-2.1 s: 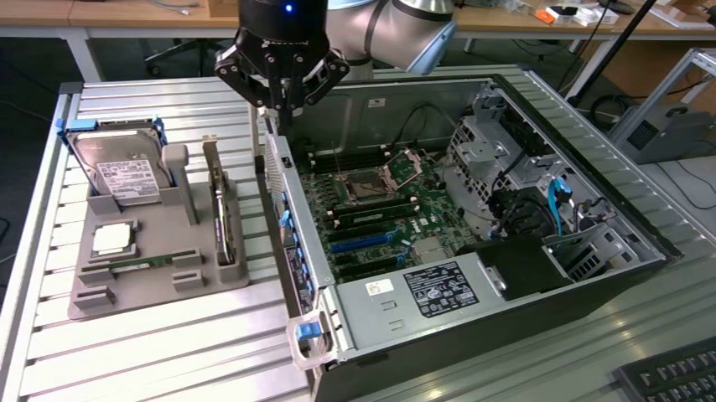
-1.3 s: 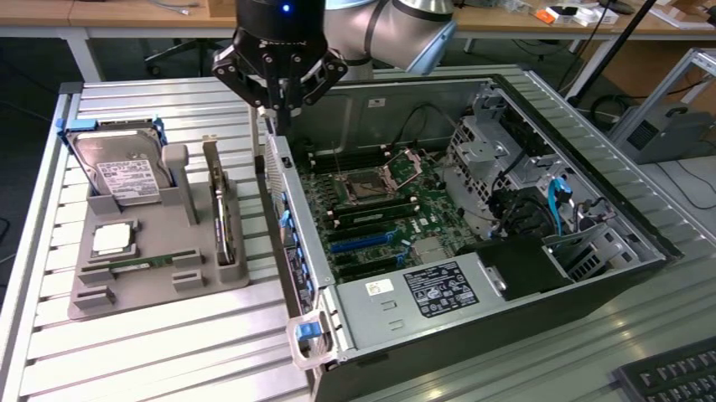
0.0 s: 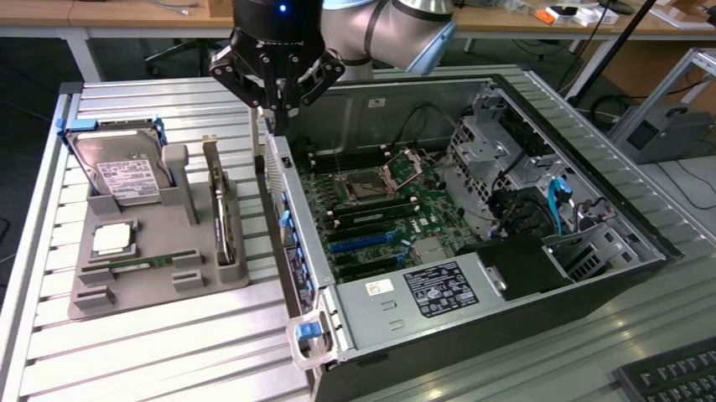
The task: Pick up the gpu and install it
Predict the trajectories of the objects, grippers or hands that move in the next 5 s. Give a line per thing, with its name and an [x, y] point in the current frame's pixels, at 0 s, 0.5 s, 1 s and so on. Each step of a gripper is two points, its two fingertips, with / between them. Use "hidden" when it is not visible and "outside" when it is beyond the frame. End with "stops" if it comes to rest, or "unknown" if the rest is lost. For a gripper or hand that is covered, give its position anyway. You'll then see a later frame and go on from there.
gripper: [280, 130]/[280, 130] [279, 130]/[279, 130] [277, 130]/[277, 130] [275, 130]/[274, 130] [272, 131]/[272, 131] [268, 131]/[268, 131] [265, 131]/[264, 131] [262, 132]/[262, 132] [260, 132]/[259, 132] stops

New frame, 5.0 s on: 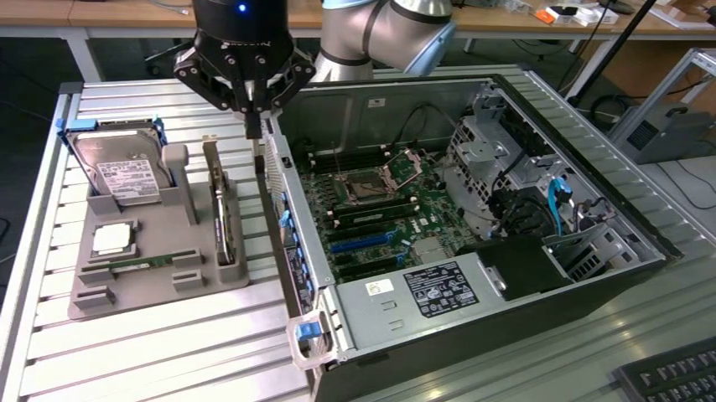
gripper: [254, 133]/[254, 133] [252, 133]/[252, 133] [250, 133]/[249, 133] [246, 134]/[245, 134] [243, 134]/[242, 134] [241, 134]/[240, 134] [239, 135]/[238, 135] [237, 135]/[236, 135] [235, 135]/[234, 135] [232, 135]/[231, 136] [228, 136]/[228, 136]

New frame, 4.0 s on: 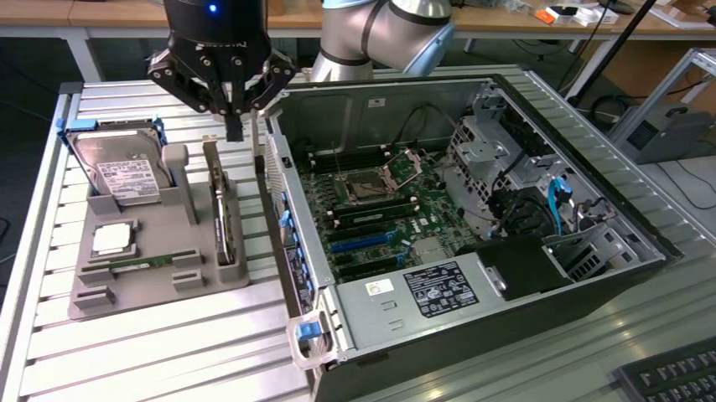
gripper: [235, 135]/[234, 135] [232, 135]/[231, 136] [228, 136]/[228, 136] [224, 136]/[223, 136] [219, 137]/[219, 137] [219, 137]/[218, 137] [219, 137]/[218, 137] [221, 137]/[217, 137] [234, 136]/[203, 137] stops

